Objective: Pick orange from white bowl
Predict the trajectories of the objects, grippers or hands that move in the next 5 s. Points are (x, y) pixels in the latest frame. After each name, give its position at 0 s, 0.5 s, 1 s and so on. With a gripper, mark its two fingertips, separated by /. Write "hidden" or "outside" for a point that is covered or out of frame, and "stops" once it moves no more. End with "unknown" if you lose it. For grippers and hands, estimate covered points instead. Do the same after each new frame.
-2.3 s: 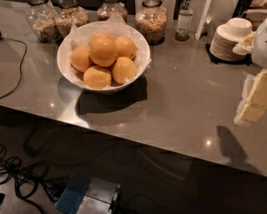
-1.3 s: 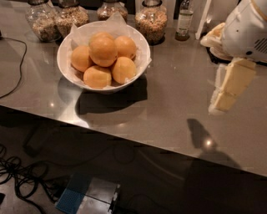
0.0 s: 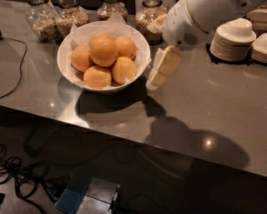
robot gripper: (150, 87)/(148, 28) (138, 88)/(135, 29) (126, 89)/(122, 31) (120, 83)/(118, 25) (111, 71)/(111, 14) (106, 73)/(103, 21) (102, 76)/(97, 30) (101, 76)/(97, 34) (98, 74)/(96, 35) (96, 69)/(97, 38) (96, 67)/(97, 38)

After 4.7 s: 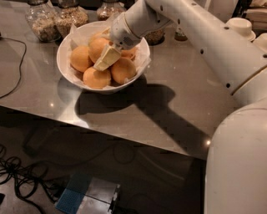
orange: (103, 52) (103, 52) (93, 44) (87, 43) (98, 63) (107, 71) (111, 74) stops
robot gripper: (96, 68)/(97, 38) (96, 67)/(97, 38) (87, 59)/(84, 31) (76, 44)/(70, 21) (71, 21)/(68, 14) (76, 23)/(73, 17) (77, 25)/(73, 18) (77, 34)/(72, 10) (78, 42)/(72, 2) (85, 52)/(80, 1) (93, 61)/(88, 0)

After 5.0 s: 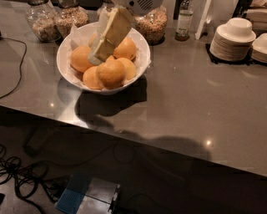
robot gripper: (93, 61)/(88, 0) (103, 70)/(99, 3) (114, 81)/(112, 20) (121, 90)/(120, 38) (122, 97)/(119, 48) (121, 96)/(116, 47) (124, 95)/(117, 47) (123, 101)/(118, 54) (122, 102)/(117, 56) (116, 95)/(117, 56) (114, 90)/(116, 57)

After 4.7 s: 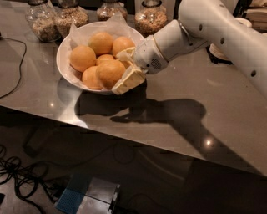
orange: (111, 74) (110, 74) (110, 74) (109, 74) (106, 74) (105, 75) (104, 76) (105, 76) (106, 76) stops
robot gripper: (115, 92)/(116, 56) (114, 89)/(116, 57) (113, 88)/(115, 59) (112, 86)/(114, 60) (109, 76)/(109, 57) (107, 66)/(106, 56) (106, 64)/(105, 57) (107, 66)/(105, 57) (110, 78)/(107, 54) (113, 89)/(109, 51) (115, 93)/(111, 52)

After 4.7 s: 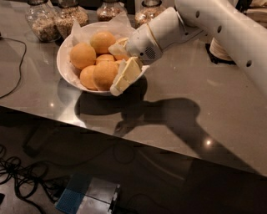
orange: (107, 76) (107, 76) (108, 76) (108, 76) (108, 76) (108, 76) (107, 76) (107, 76) (106, 76) (106, 74) (106, 66)
robot gripper: (114, 92)/(109, 50) (115, 94)/(112, 53) (117, 95)/(114, 57) (117, 96)/(115, 60) (117, 95)/(114, 59) (110, 94)/(104, 59) (106, 96)/(93, 60) (103, 95)/(95, 61) (101, 90)/(96, 62) (100, 86)/(98, 60) (98, 79)/(97, 52)

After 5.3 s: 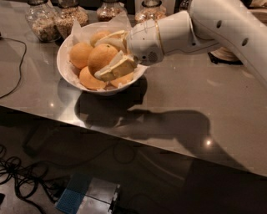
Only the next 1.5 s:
orange: (104, 61) (101, 61) (95, 68) (88, 78)
robot gripper: (97, 76)/(95, 45) (93, 78)/(91, 42) (89, 86)/(83, 49) (85, 95)/(73, 60)

